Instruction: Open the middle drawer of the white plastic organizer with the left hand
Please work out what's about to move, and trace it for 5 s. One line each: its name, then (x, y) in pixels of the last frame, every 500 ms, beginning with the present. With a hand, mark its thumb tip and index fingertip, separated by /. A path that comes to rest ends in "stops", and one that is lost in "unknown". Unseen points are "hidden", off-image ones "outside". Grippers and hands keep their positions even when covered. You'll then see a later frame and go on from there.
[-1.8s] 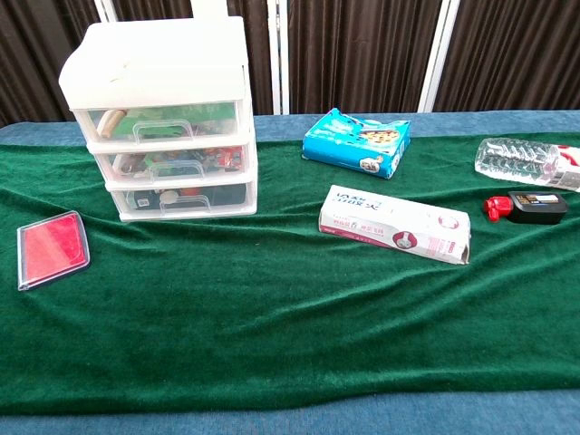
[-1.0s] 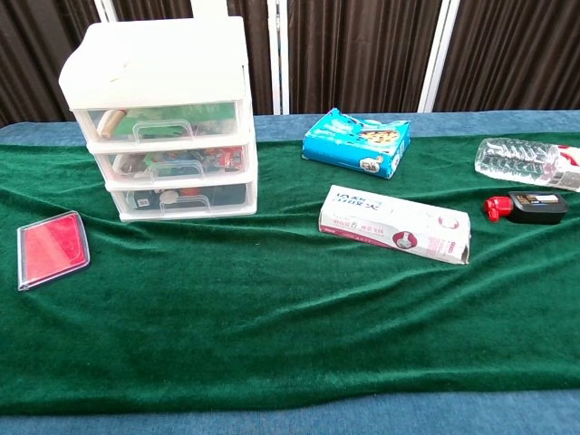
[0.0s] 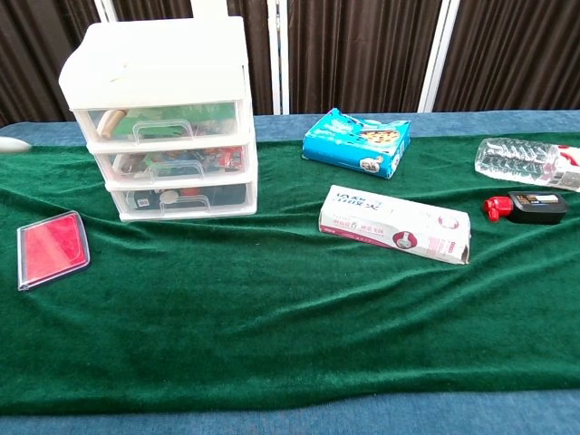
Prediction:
left robot hand: (0, 179)/(30, 147) (56, 186)/(95, 157) (102, 198)/(141, 172) (137, 194)/(169, 174) (158, 195)/(187, 176) (171, 197)/(197, 179) (177, 199)/(202, 179) (179, 198)/(207, 178) (179, 203)/(211, 184) (173, 206)/(212, 191) (151, 214)/(192, 193)

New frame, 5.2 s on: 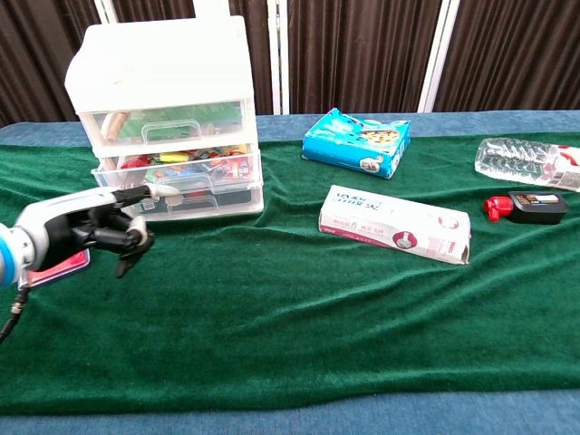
clear plastic middle drawer: (180, 161) (180, 161) (180, 161) (180, 161) (181, 163) (182, 171) (183, 176) (185, 182) (186, 184) stops
left robot hand: (139, 218)/(179, 192) (115, 194)/(167, 166) (111, 172)/(154, 147) (122, 174)/(159, 153) (138, 183)/(174, 173) (138, 184)/(178, 185) (138, 188)/(180, 192) (142, 194)/(184, 197) (143, 198)/(187, 201) (144, 202)/(188, 204) (142, 203)/(187, 205)

